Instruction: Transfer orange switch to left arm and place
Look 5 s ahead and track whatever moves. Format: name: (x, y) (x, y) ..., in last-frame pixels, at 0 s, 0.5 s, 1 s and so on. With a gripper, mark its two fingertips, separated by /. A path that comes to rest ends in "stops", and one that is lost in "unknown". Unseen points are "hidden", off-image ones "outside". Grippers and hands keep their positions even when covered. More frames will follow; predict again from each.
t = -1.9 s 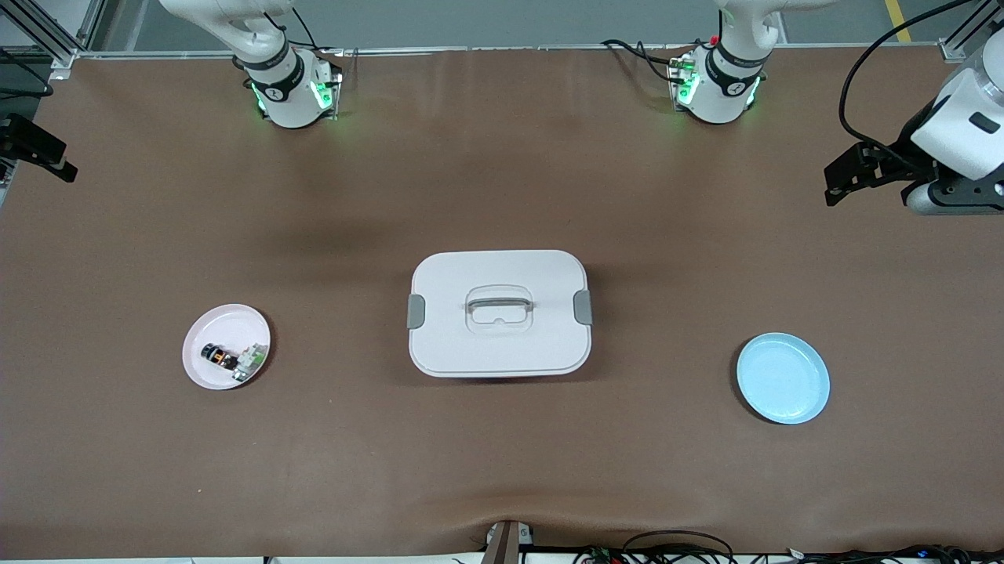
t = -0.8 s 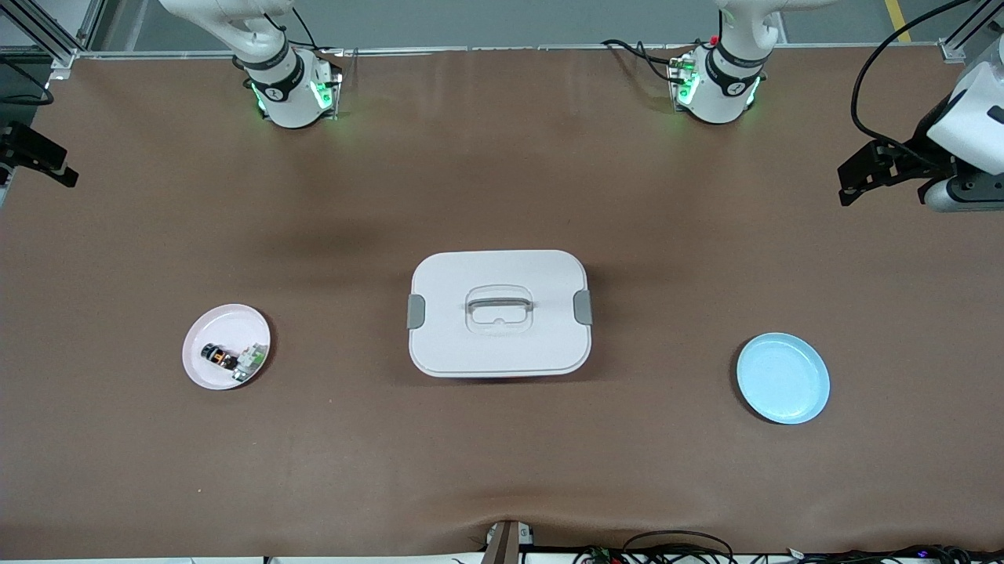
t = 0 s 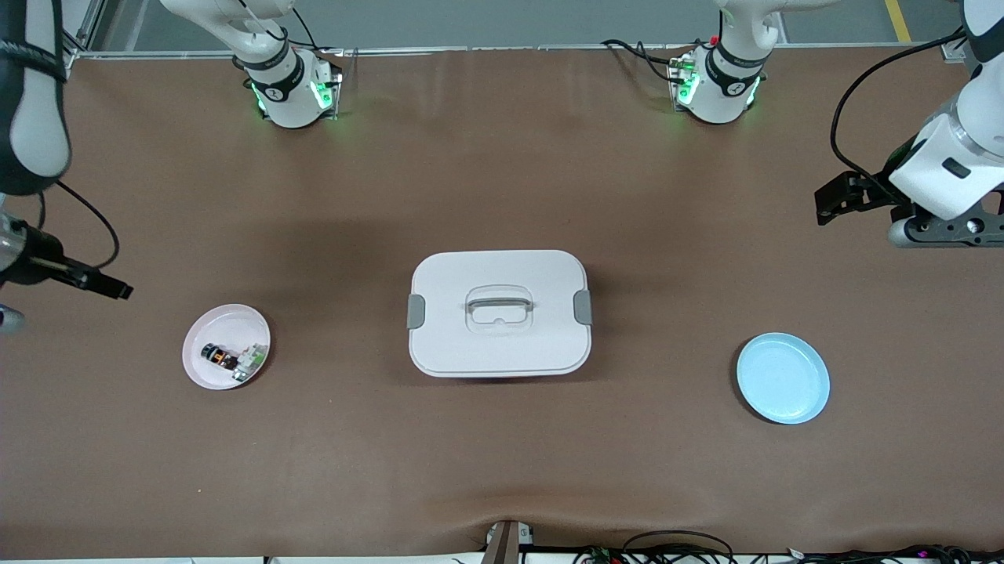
orange and black switch: (220, 356) (220, 356) (220, 356) (220, 356) (220, 356) (220, 356) (220, 356) (220, 356) (220, 356) (211, 348) (194, 330)
robot's left gripper: (822, 219)/(890, 219) (815, 231)/(882, 231) (811, 244)/(876, 244) stops
robot's right gripper: (81, 273)/(127, 292) (143, 315)/(182, 333) (175, 326)/(211, 343) (189, 340)/(221, 359) (194, 343)/(225, 362) (196, 345)/(227, 364) (199, 347)/(230, 366) (202, 350)/(230, 367) (206, 352)/(229, 366) (200, 346)/(226, 354) (170, 338)/(199, 334)

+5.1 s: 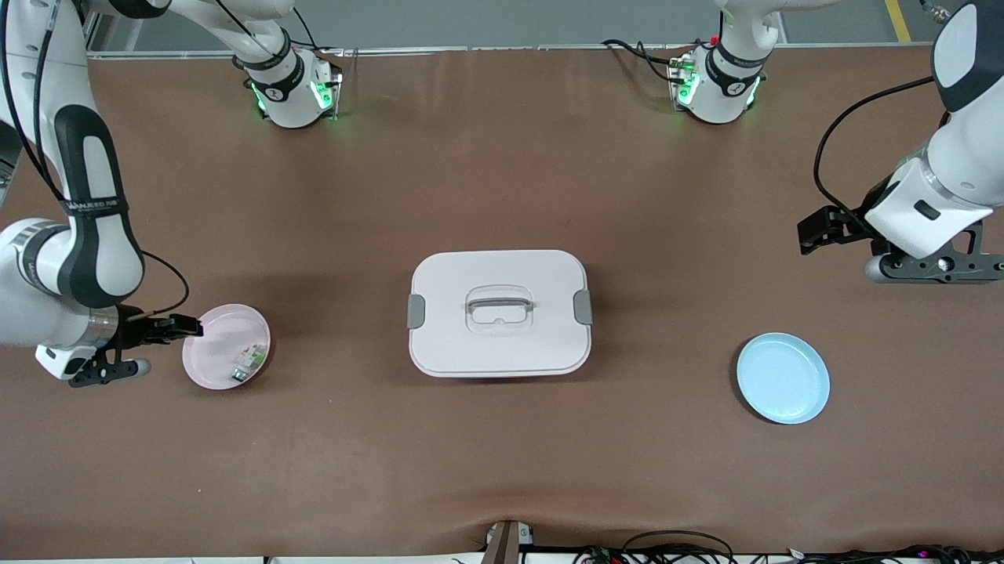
orange and black switch: (191, 327) (223, 333) (255, 338) (316, 336) (402, 322) (466, 293) (475, 287) stops
robot's left gripper: (805, 249)/(870, 250) (798, 248)/(862, 249) (782, 247)/(844, 247) (770, 240)/(828, 241) (754, 234)/(807, 234) (713, 212)/(764, 220) (649, 221)/(700, 243) (571, 245)/(620, 272) (515, 277)/(561, 298) (479, 291)/(524, 307) (475, 296)/(517, 310)
robot's right gripper: (169, 337)/(199, 331) (181, 341)/(208, 323) (235, 357)/(254, 324) (310, 374)/(326, 332) (405, 356)/(420, 312) (481, 319)/(492, 276) (484, 317)/(495, 274) stops

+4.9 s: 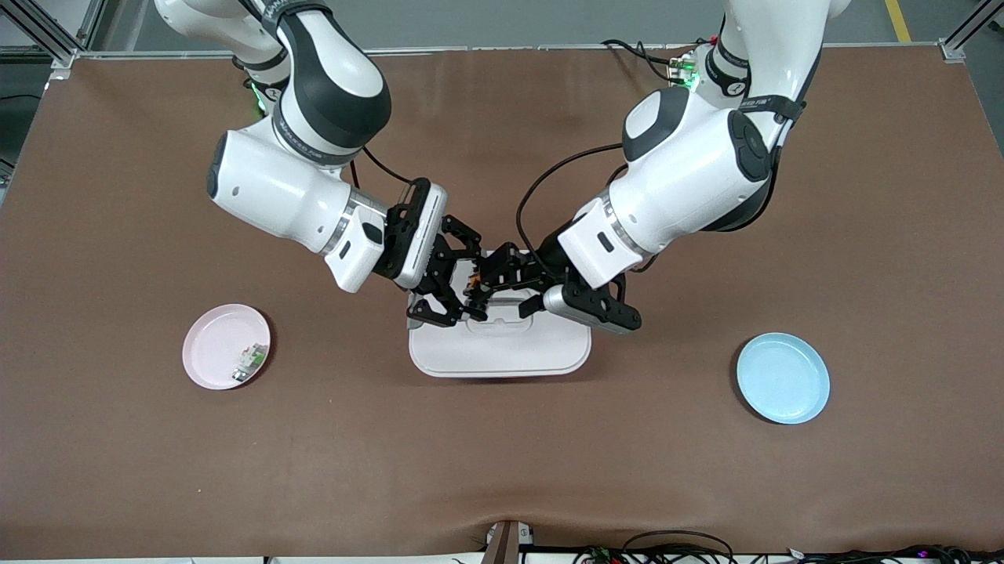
orange and black switch: (477, 290) (483, 288) (485, 291) (486, 293) (486, 293) (487, 295) (494, 301) (569, 329) (683, 345) (746, 359) (784, 368)
robot's left gripper: (476, 296)/(517, 311) (472, 293)/(514, 309) (472, 293)/(506, 307) (475, 295)/(497, 304) (475, 295)/(497, 304) (475, 295)/(498, 304) (480, 296)/(502, 305) (552, 334)/(574, 339) (676, 356)/(698, 356) (757, 361)/(781, 360) (787, 383)/(809, 385)
robot's right gripper: (486, 316)/(498, 273) (493, 312)/(507, 269) (495, 313)/(510, 269) (496, 313)/(511, 270) (497, 313)/(511, 269) (493, 316)/(510, 265) (489, 320)/(509, 261) (470, 321)/(491, 264) (400, 300)/(421, 248) (294, 304)/(318, 257) (192, 286)/(228, 257)

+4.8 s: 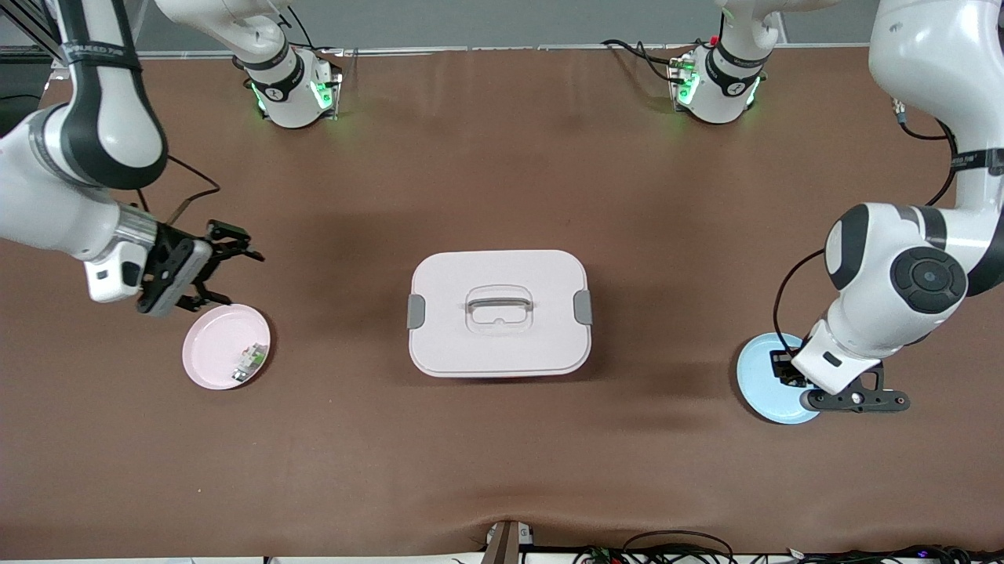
robot's left gripper: (784, 378)/(807, 379) (793, 380)/(815, 388) (789, 377)/(806, 390) (768, 373)/(781, 389) (772, 366)/(804, 403) (795, 333)/(839, 363) (813, 285)/(869, 301) (813, 244)/(873, 243) (844, 216)/(914, 211) (845, 183)/(917, 177) (849, 183)/(920, 177)
robot's right gripper: (229, 298)/(259, 259) (157, 268)/(201, 255) (98, 252)/(148, 258) (26, 244)/(90, 248) (27, 241)/(91, 246) (26, 240)/(90, 245) (21, 240)/(84, 245) (23, 222)/(87, 226) (20, 170)/(86, 173) (30, 179)/(94, 182) (33, 177)/(96, 180)

